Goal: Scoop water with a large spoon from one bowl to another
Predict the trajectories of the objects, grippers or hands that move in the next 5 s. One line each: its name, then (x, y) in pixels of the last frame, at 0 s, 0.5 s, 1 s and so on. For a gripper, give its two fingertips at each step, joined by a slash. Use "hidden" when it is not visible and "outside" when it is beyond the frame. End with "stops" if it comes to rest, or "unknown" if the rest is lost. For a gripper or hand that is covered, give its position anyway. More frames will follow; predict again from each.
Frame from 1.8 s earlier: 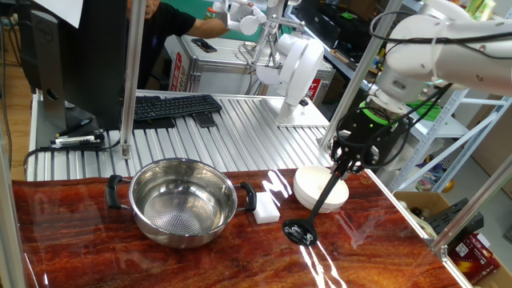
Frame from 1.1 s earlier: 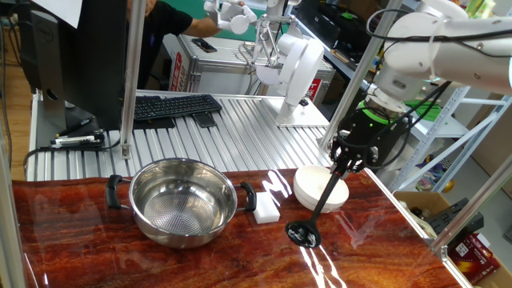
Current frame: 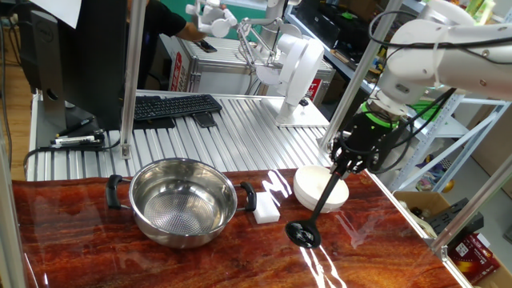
black ladle: (314, 213) (314, 213) (314, 212) (314, 212) (317, 210) (326, 206) (336, 202) (347, 202) (355, 203) stops
gripper: (331, 174)/(338, 178) (331, 174)/(337, 177) (331, 174)/(337, 178) (331, 174)/(338, 178) (332, 173)/(338, 177) (337, 167)/(343, 170) (346, 161)/(352, 165) (354, 161)/(361, 164) (364, 162)/(370, 165) stops

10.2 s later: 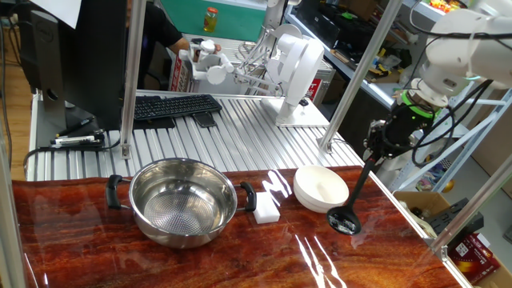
black ladle: (354, 200) (344, 195) (328, 177) (318, 160) (319, 153) (324, 147) (329, 141) (333, 139) stops
gripper: (364, 160)/(371, 163) (354, 152)/(360, 155) (341, 138)/(347, 141) (332, 122)/(338, 125) (331, 120)/(337, 123) (335, 113)/(341, 116) (340, 109)/(346, 111) (344, 105)/(349, 108) stops

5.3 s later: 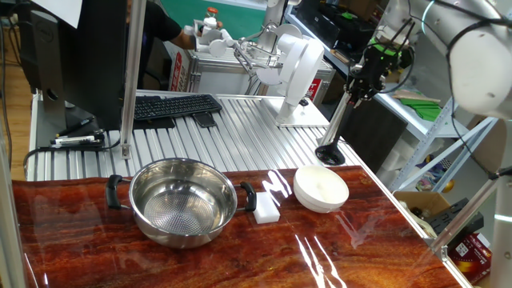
black ladle: (336, 138) (338, 136) (339, 137) (339, 137) (339, 138) (341, 139) (343, 142) (346, 144) stops
gripper: (346, 104)/(351, 107) (347, 104)/(352, 106) (348, 101)/(353, 103) (347, 102)/(353, 104) (348, 105)/(353, 108) (350, 105)/(355, 107) (352, 108)/(357, 110) stops

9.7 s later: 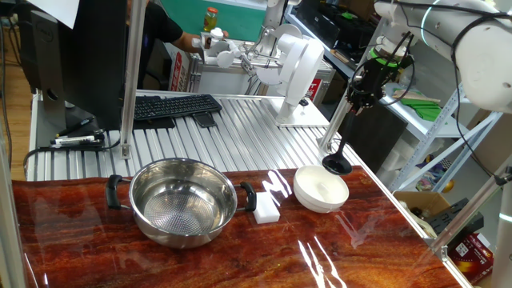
black ladle: (342, 146) (342, 147) (343, 146) (343, 145) (343, 146) (342, 146) (339, 146) (336, 146) (333, 143) stops
gripper: (348, 112)/(353, 114) (348, 112)/(353, 114) (347, 112)/(353, 114) (348, 112)/(353, 113) (347, 113)/(353, 115) (346, 111)/(352, 113) (343, 112)/(348, 114) (341, 112)/(346, 114) (338, 110)/(343, 112) stops

